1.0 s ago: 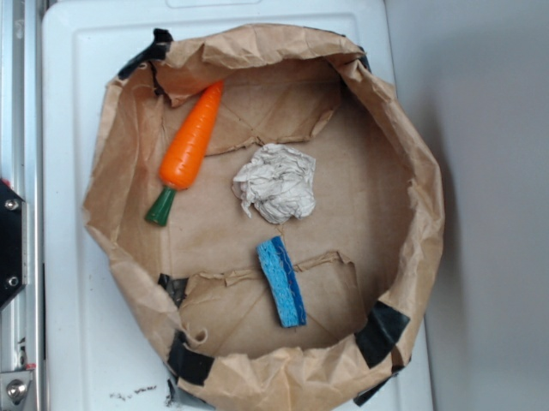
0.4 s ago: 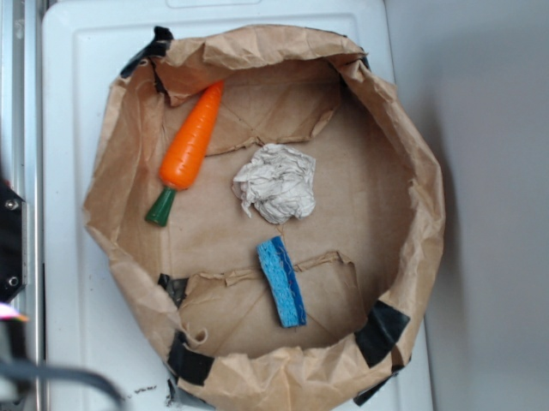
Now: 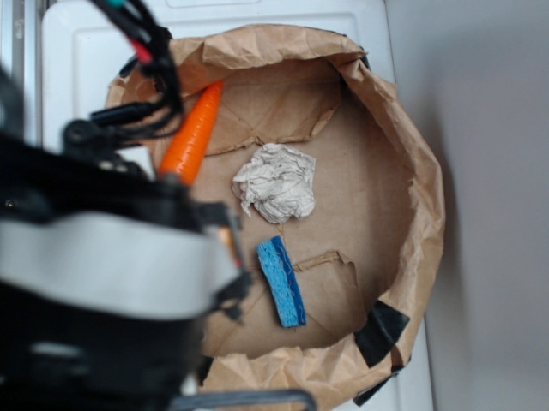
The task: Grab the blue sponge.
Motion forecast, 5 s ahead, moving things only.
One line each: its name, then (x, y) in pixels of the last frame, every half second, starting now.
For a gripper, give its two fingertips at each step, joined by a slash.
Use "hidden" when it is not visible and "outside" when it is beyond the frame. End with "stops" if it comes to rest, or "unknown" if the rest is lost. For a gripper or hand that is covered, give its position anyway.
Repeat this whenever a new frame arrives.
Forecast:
blue sponge: (281, 282) (281, 282) (281, 282) (281, 282) (281, 282) (273, 291) (264, 301) (268, 301) (274, 301) (253, 306) (253, 306)
crumpled white paper: (275, 182) (275, 182) (275, 182) (275, 182) hidden hidden hidden hidden hidden (219, 180) (216, 182)
orange toy carrot: (186, 152) (186, 152) (186, 152) (186, 152) hidden hidden (184, 151) (183, 150) (181, 150) (177, 148) (172, 146)
black robot gripper: (146, 287)/(146, 201) (164, 287)/(164, 201) (279, 248)/(300, 171) (321, 236)/(351, 172) (274, 261)/(305, 197) (221, 257)/(253, 191) (167, 253)/(202, 184) (236, 260)/(270, 195) (279, 278)/(313, 214) (128, 255)/(168, 192) (98, 248)/(146, 188)

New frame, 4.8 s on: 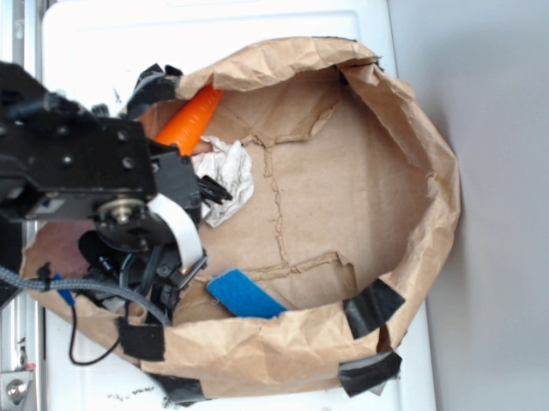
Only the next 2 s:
blue sponge: (253, 306) (253, 306) (259, 308) (262, 302) (265, 295)
orange toy carrot: (172, 146) (172, 146) (179, 150) (184, 152) (189, 154)
black robot gripper: (99, 248)/(146, 188) (98, 248)/(145, 188) (127, 259)/(170, 197) (160, 266)/(200, 204) (193, 273)/(230, 211)

